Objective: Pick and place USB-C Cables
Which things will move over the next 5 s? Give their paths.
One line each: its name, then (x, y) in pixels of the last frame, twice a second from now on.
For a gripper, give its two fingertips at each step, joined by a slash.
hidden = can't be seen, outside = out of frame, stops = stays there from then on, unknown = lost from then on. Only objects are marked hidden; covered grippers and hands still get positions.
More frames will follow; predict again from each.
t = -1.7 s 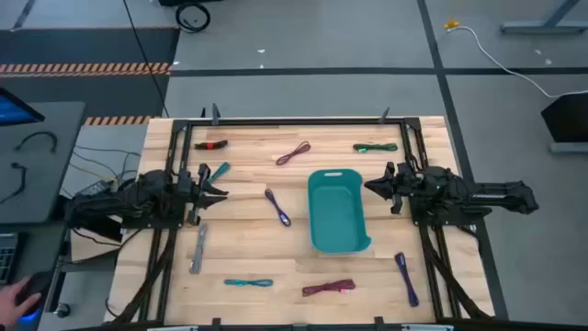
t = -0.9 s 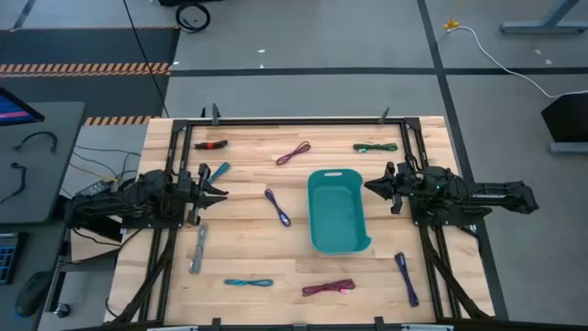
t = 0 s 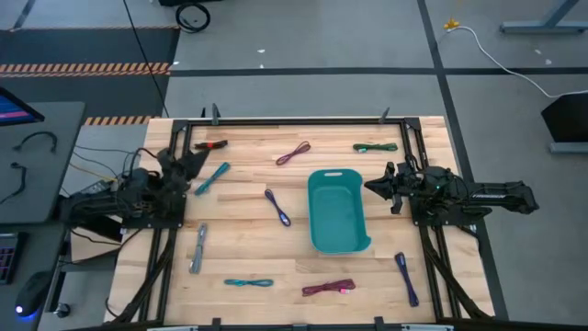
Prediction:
navy cable with white connector: (277, 208) (277, 208) (277, 208) (277, 208) (277, 208) (296, 205) (319, 201) (332, 201) (330, 207) stops
robot's left gripper: (209, 148)/(209, 149) (244, 161)/(245, 162) (270, 188)/(270, 191) (279, 199)/(274, 209) (275, 208)/(275, 210) (289, 199)/(289, 200) (340, 188)/(340, 189) (326, 200)/(326, 201) (325, 196)/(327, 203) (342, 175)/(345, 183) (298, 158)/(300, 162)

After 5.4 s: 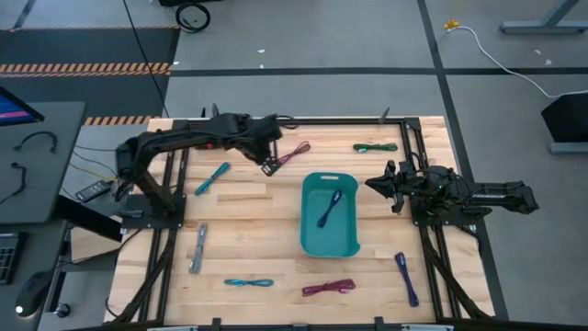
teal bundled cable: (212, 178) (212, 178) (212, 178) (212, 178) (230, 172) (261, 165) (306, 174) (324, 190) (331, 193) (343, 195) (339, 200)
robot's left gripper: (264, 157)/(265, 158) (224, 178)/(225, 178) (215, 164)/(225, 169) (216, 167)/(225, 174) (224, 173)/(225, 174) (275, 155)/(276, 156) (328, 172)/(329, 173) (334, 185)/(335, 188) (329, 180)/(330, 186) (334, 166)/(338, 179) (309, 148)/(313, 158)
robot's right gripper: (365, 182)/(365, 181) (377, 168)/(377, 167) (388, 155)/(387, 154) (392, 151)/(391, 150) (392, 151)/(391, 151) (391, 145)/(391, 145) (392, 144)/(392, 143) (392, 144)/(392, 144) (392, 144)/(392, 144) (389, 145)/(389, 145) (374, 155)/(374, 155)

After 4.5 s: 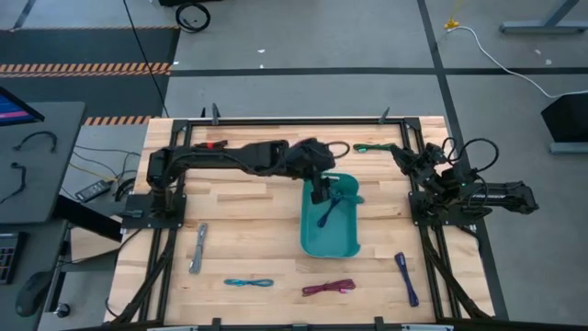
teal bundled cable: (343, 195) (339, 200) (336, 204) stops
long navy bundled cable: (407, 279) (407, 279) (407, 279) (407, 279) (407, 279) (407, 279) (377, 259) (347, 239) (324, 225) (327, 237) (326, 238)
robot's left gripper: (334, 166)/(338, 179) (309, 148)/(313, 158) (282, 155)/(286, 161) (267, 163)/(271, 169) (268, 163)/(271, 170) (274, 166)/(277, 172) (275, 167)/(278, 173) (275, 167)/(278, 173) (264, 173)/(267, 179) (253, 170)/(256, 176) (250, 173)/(252, 180)
robot's right gripper: (389, 145)/(389, 145) (374, 155)/(374, 155) (366, 191)/(366, 191) (382, 254)/(382, 254) (400, 268)/(408, 265) (398, 272)/(409, 269) (406, 266)/(407, 265) (352, 230)/(353, 229) (313, 225)/(313, 223) (320, 236)/(321, 231) (323, 233)/(328, 224)

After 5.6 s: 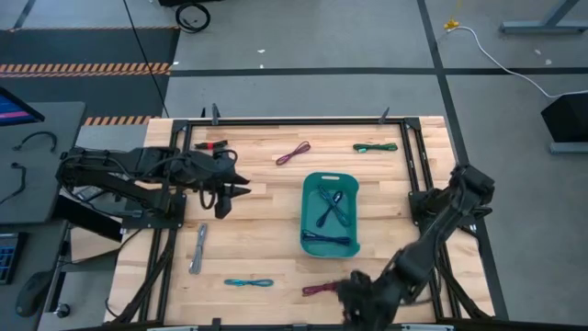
maroon bundled cable: (329, 288) (329, 288) (329, 288) (330, 301) (329, 222) (331, 216) stops
robot's left gripper: (250, 184)/(251, 191) (235, 192)/(237, 200) (235, 195)/(236, 202) (238, 195)/(239, 202) (248, 191)/(249, 198) (249, 188)/(251, 195) (249, 179)/(251, 186) (221, 187)/(227, 190) (200, 223)/(209, 225) (191, 241)/(207, 244) (196, 243)/(203, 245)
robot's right gripper: (344, 326)/(344, 317) (327, 304)/(326, 290) (325, 295)/(325, 284) (330, 307)/(330, 306) (326, 221)/(326, 220) (328, 216)/(330, 214) (323, 211)/(328, 205) (344, 173)/(348, 166) (347, 172)/(351, 164) (354, 170)/(357, 162) (350, 165)/(354, 158)

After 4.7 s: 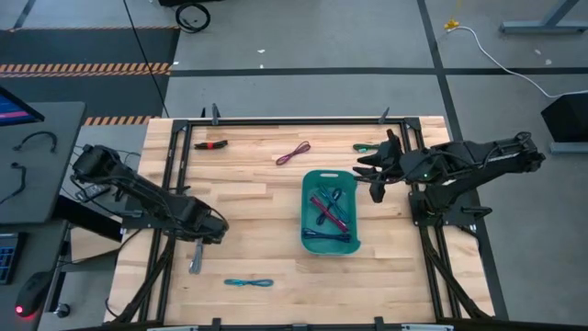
gray bundled cable: (198, 248) (199, 247) (272, 202) (322, 186) (327, 209) (326, 217) (329, 222) stops
robot's left gripper: (189, 241)/(203, 243) (203, 243)/(204, 244) (269, 194)/(269, 194) (340, 192)/(340, 193) (331, 210)/(331, 212) (330, 213)/(330, 218) (331, 204)/(331, 216) (275, 212)/(274, 222) (243, 264)/(243, 273) (247, 283)/(245, 293) (250, 282)/(250, 283)
robot's right gripper: (354, 169)/(357, 161) (349, 164)/(353, 157) (364, 159)/(366, 154) (382, 156)/(382, 151) (385, 157)/(385, 151) (385, 157)/(385, 151) (384, 158)/(385, 152) (375, 168)/(377, 161) stops

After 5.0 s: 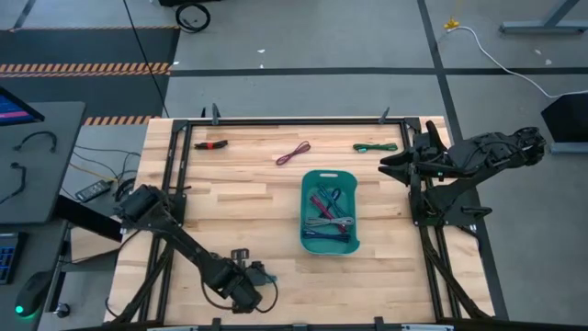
teal bundled cable: (253, 280) (266, 245) (315, 199) (323, 211) (328, 223) (327, 227) stops
robot's left gripper: (250, 282)/(250, 283) (255, 248)/(255, 249) (327, 208)/(327, 208) (330, 211)/(330, 211) (327, 224)/(327, 225) (327, 222)/(327, 229) (336, 182)/(337, 190) (308, 170)/(309, 176) (282, 171)/(282, 173) (268, 170)/(268, 172) (268, 168)/(268, 170)
robot's right gripper: (379, 169)/(380, 162) (386, 164)/(386, 157) (388, 161)/(389, 154) (388, 161)/(389, 154) (388, 161)/(389, 155) (388, 162)/(389, 155) (388, 164)/(390, 158) (387, 171)/(389, 165) (361, 185)/(362, 180) (360, 146)/(364, 144) (369, 146)/(374, 138)

